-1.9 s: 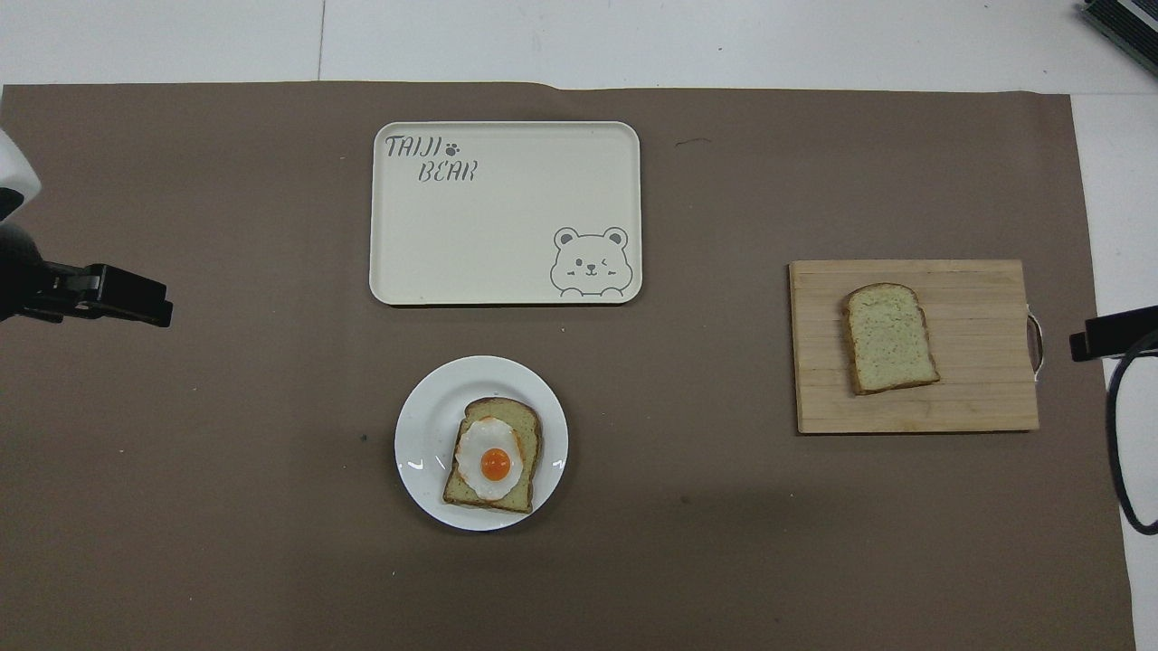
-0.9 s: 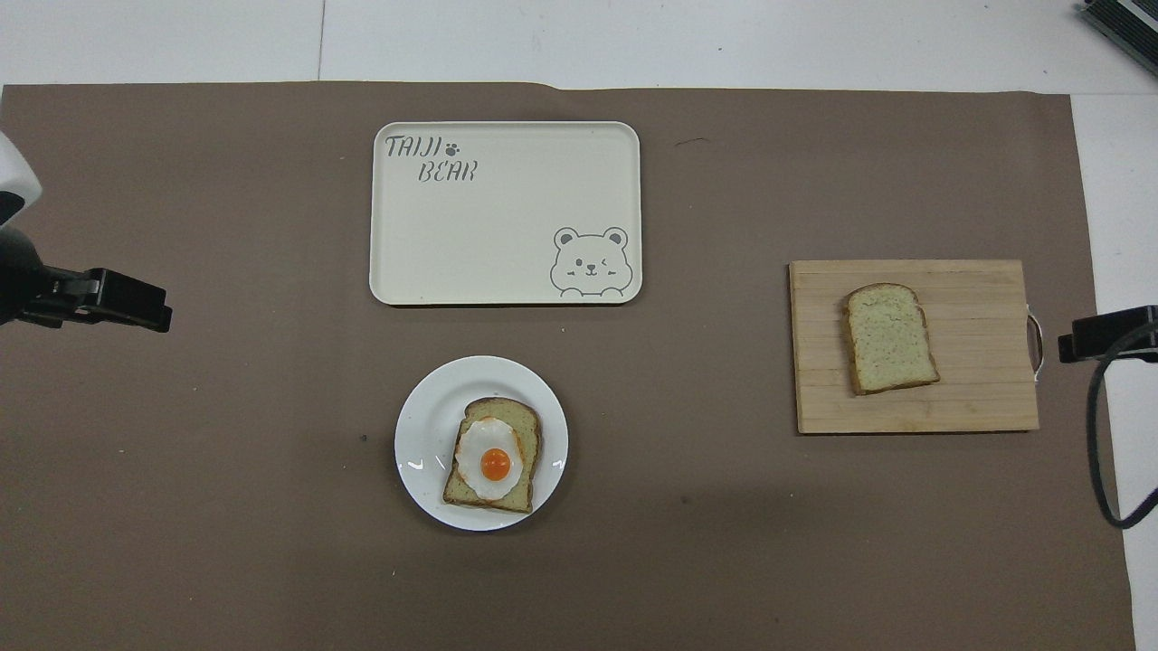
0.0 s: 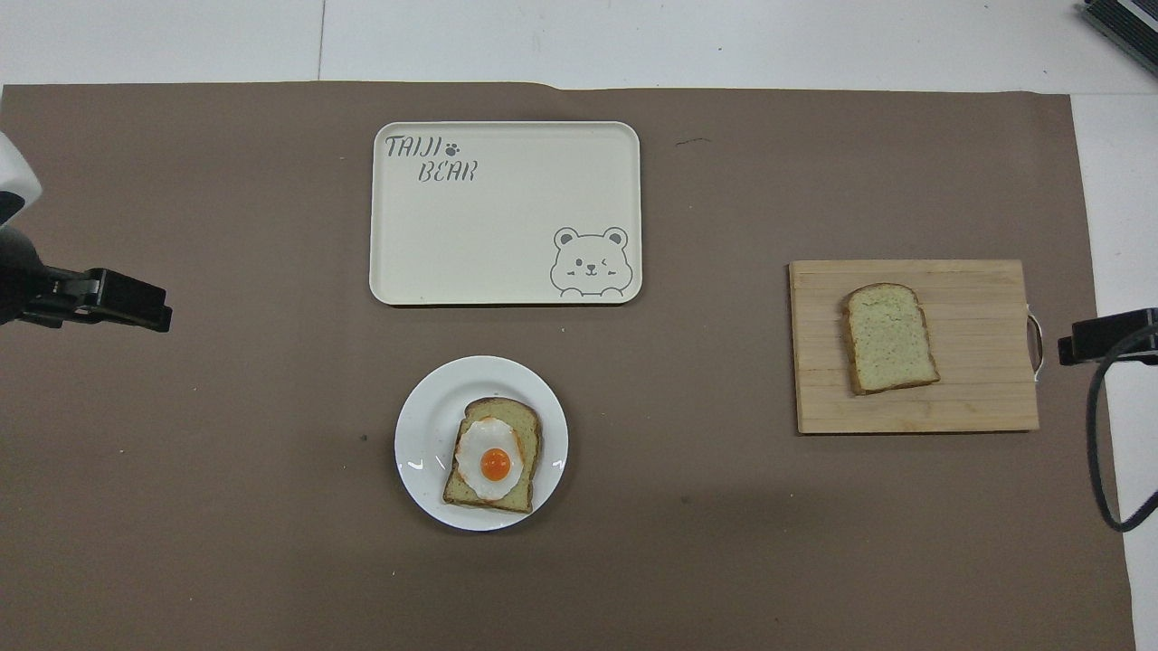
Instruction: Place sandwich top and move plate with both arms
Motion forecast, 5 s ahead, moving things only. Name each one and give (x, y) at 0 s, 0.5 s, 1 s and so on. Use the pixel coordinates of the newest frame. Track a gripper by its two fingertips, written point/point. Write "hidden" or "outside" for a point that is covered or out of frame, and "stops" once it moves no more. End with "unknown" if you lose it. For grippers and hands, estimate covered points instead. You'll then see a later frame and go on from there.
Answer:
robot's right gripper: outside/(1069, 351) outside/(1069, 351) outside/(1069, 351) outside/(1069, 351) outside/(1076, 349) (1124, 329)/(1031, 334) (1064, 306)/(982, 315) (1015, 301)/(942, 313) (991, 303)/(924, 318) (966, 311)/(907, 326) (956, 315)/(901, 332)

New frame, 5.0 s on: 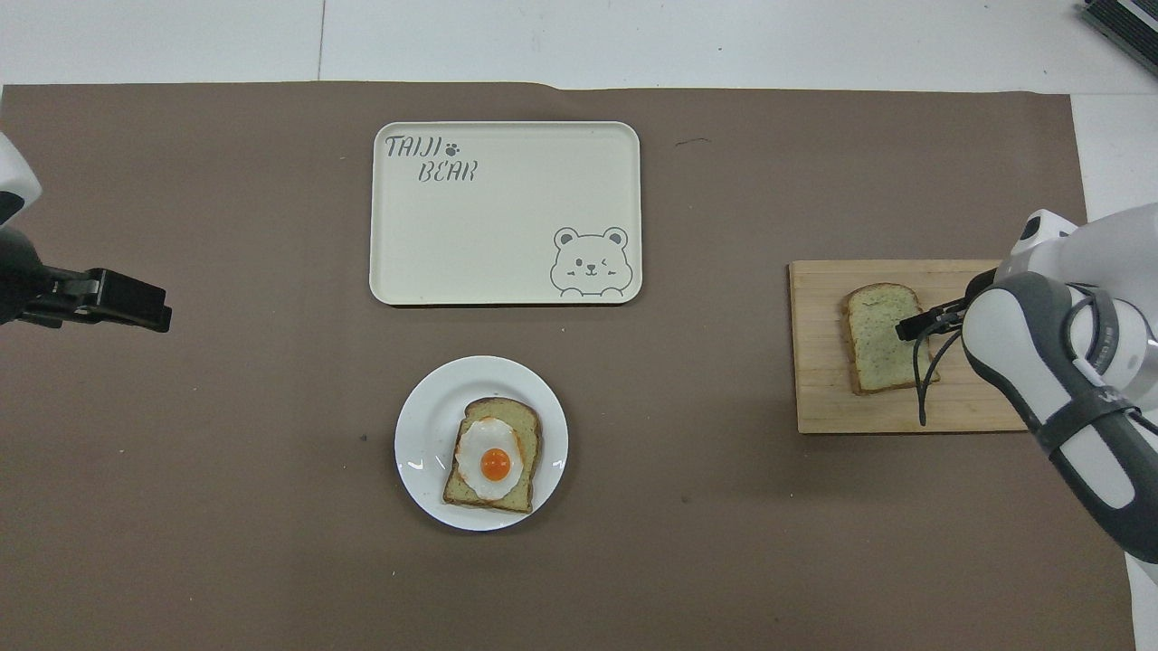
plain bread slice: (890, 338) (890, 338) (892, 336) (890, 336) (890, 336) (891, 333) (901, 330) (911, 330) (904, 332) (868, 349) (794, 363)
robot's right gripper: (955, 315)/(901, 332) (947, 322)/(894, 337) (919, 327)/(899, 333) (916, 328)/(912, 329) (916, 328)/(912, 329) (919, 323)/(915, 324) (933, 317)/(929, 318) (948, 314)/(944, 315) (948, 322)/(944, 323) (907, 341)/(904, 341) (823, 355)/(819, 355)

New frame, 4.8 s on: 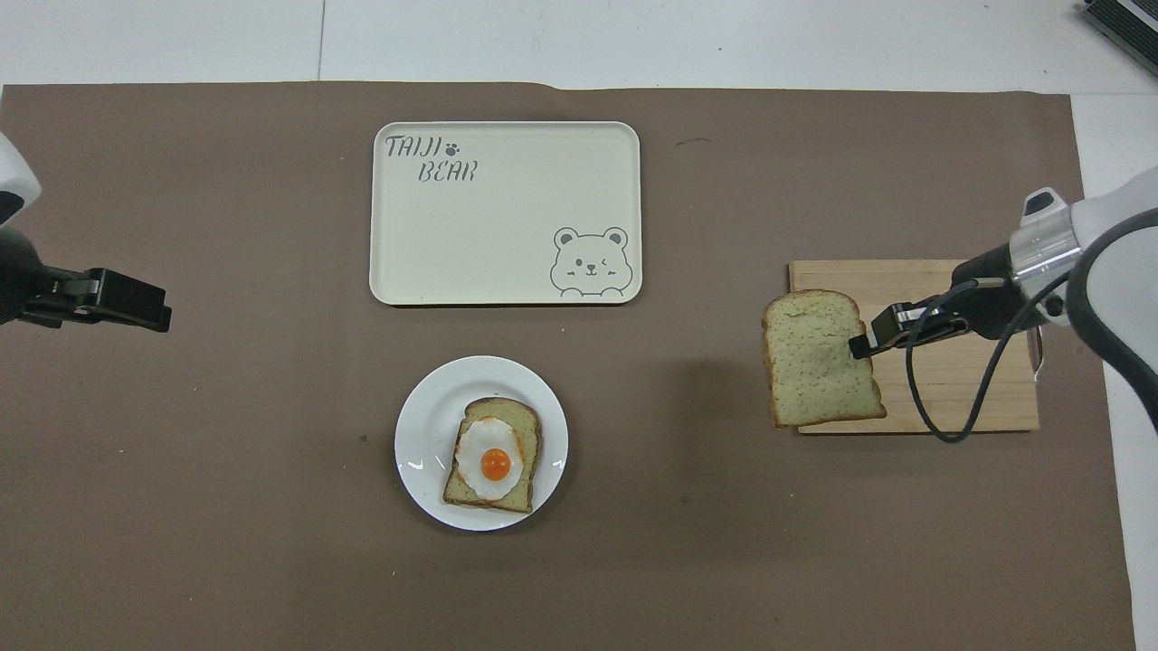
plain bread slice: (821, 358) (738, 372) (657, 388) (591, 412) (531, 438) (495, 447) (467, 451) stops
robot's right gripper: (854, 350)/(850, 350) (780, 368)/(776, 368) (694, 378)/(689, 378) (634, 405)/(629, 405) (576, 429)/(570, 429) (530, 448)/(525, 448) (500, 446)/(495, 447) (496, 445)/(492, 445) (500, 454)/(495, 454) (516, 448)/(484, 450) (561, 411)/(496, 415)

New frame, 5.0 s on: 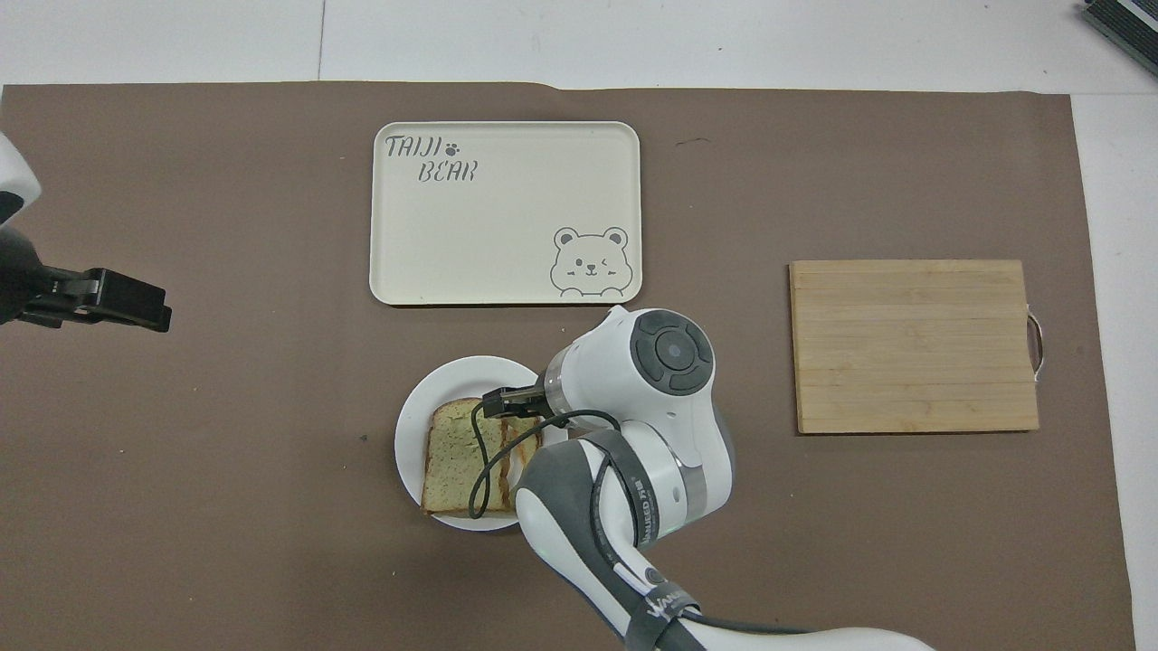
robot's left gripper: (157, 320)/(54, 317) (157, 321)/(54, 318) (170, 326)/(71, 324) (184, 332)/(100, 325) (235, 334)/(169, 325) (247, 348)/(200, 334) (287, 352)/(250, 343) (310, 363)/(279, 359) (344, 387)/(319, 383) (389, 434)/(365, 427) (412, 453)/(391, 447)
robot's right gripper: (566, 405)/(501, 409) (641, 363)/(573, 365) (708, 371)/(636, 374) (794, 338)/(718, 336) (890, 310)/(811, 301) (980, 312)/(894, 306) (1065, 323)/(972, 316) (1140, 336)/(1034, 328) outside/(1066, 346) outside/(1064, 349) outside/(1064, 355)

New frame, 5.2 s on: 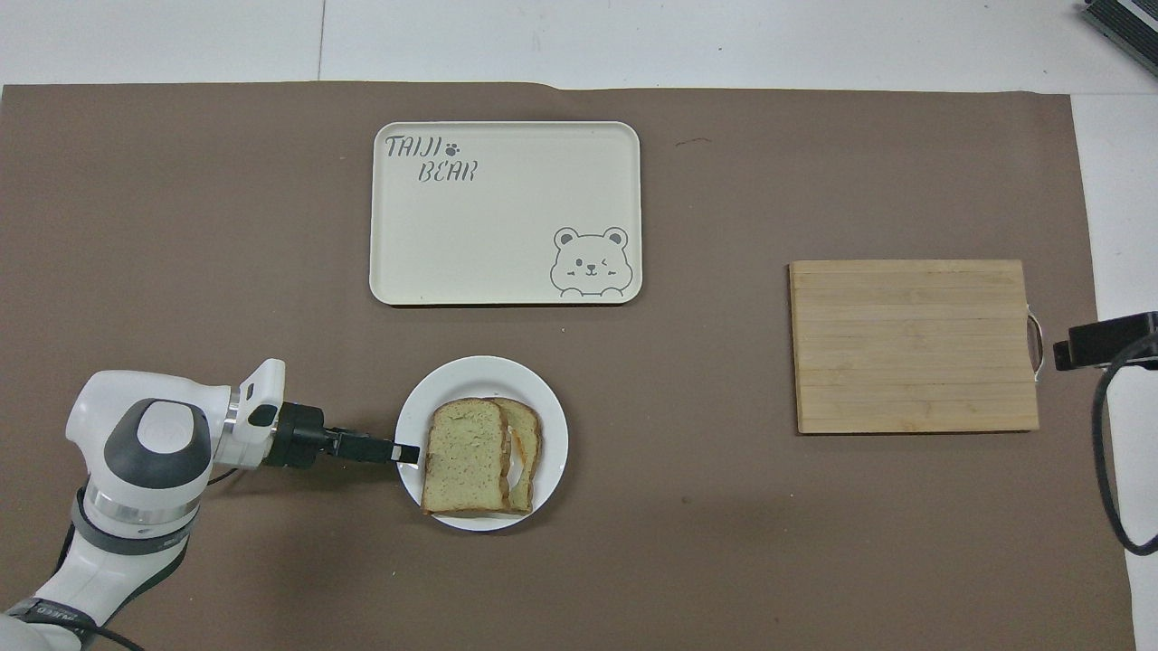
plain bread slice: (465, 458) (465, 458) (465, 458) (465, 458) (465, 458) (464, 458) (460, 463) (461, 460) (458, 437) (448, 411) (430, 371)
white round plate: (481, 443) (481, 443) (481, 443) (481, 443) (481, 443) (481, 443) (482, 445) (483, 442) (481, 418) (471, 392) (455, 353)
bread slice with egg topping: (494, 456) (494, 456) (494, 456) (494, 456) (494, 456) (494, 457) (494, 465) (496, 461) (496, 439) (488, 413) (473, 374)
fried egg: (489, 459) (489, 459) (489, 459) (489, 459) (489, 459) (489, 461) (490, 468) (491, 463) (491, 440) (482, 414) (466, 375)
robot's left gripper: (414, 453)/(393, 448) (419, 455)/(401, 451) (422, 459)/(410, 455) (427, 464)/(418, 460) (423, 461)/(415, 458) (419, 458)/(412, 456) (413, 456)/(412, 456) (414, 455)/(413, 455) (409, 430)/(408, 430) (396, 408)/(395, 409) (370, 371)/(370, 371)

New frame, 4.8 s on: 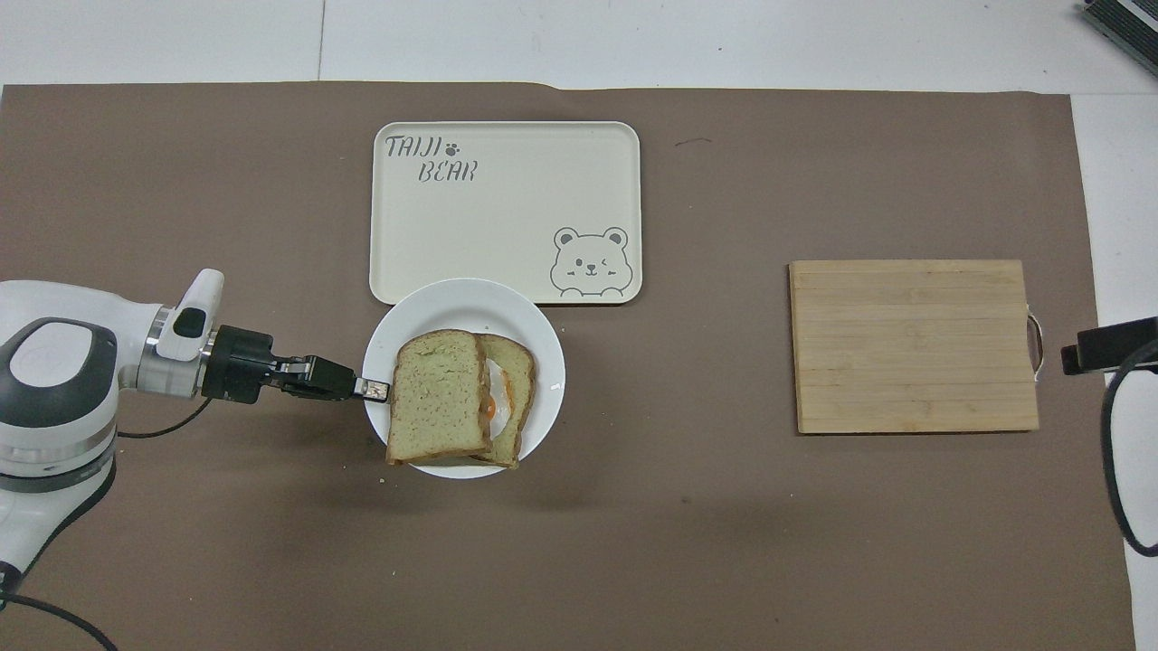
plain bread slice: (440, 396) (419, 344) (417, 288) (439, 247) (463, 224) (480, 221) (484, 227) stops
white round plate: (463, 378) (446, 326) (443, 270) (463, 230) (483, 208) (494, 206) (500, 213) stops
bread slice with egg topping: (481, 398) (464, 347) (462, 292) (481, 251) (499, 226) (509, 223) (513, 229) stops
fried egg: (474, 400) (457, 347) (455, 291) (474, 249) (492, 226) (505, 223) (509, 229) stops
robot's left gripper: (384, 392)/(383, 393) (362, 341)/(362, 342) (358, 286)/(357, 287) (386, 241)/(386, 242) (409, 226)/(408, 228) (426, 224)/(425, 225) (436, 233)/(435, 234) (431, 231)/(430, 232) (430, 233)/(430, 234) (433, 222)/(419, 237) (414, 207)/(387, 230)

